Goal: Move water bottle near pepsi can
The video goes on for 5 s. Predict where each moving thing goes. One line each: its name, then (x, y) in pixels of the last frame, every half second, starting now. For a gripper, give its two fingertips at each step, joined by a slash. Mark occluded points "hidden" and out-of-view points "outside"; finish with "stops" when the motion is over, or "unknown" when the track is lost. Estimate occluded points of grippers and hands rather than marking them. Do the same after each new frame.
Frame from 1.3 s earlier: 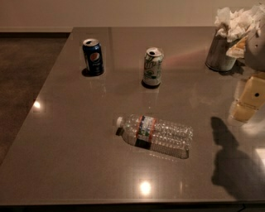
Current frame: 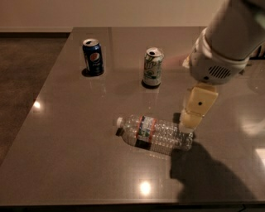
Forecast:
clear plastic water bottle: (156, 131) (156, 131) (156, 131) (156, 131) (150, 124) (128, 106) (110, 92) (99, 81) (98, 79) (98, 78) (99, 77)
robot gripper with yellow fingers: (185, 131)/(185, 108) (172, 147)/(174, 118) (164, 152)/(167, 123) (159, 148)/(162, 125) (152, 140)/(155, 121) (129, 119)/(132, 103) (111, 103)/(113, 88) (99, 92)/(101, 78) (97, 89)/(100, 75) (98, 87)/(100, 75) (99, 87)/(101, 74)

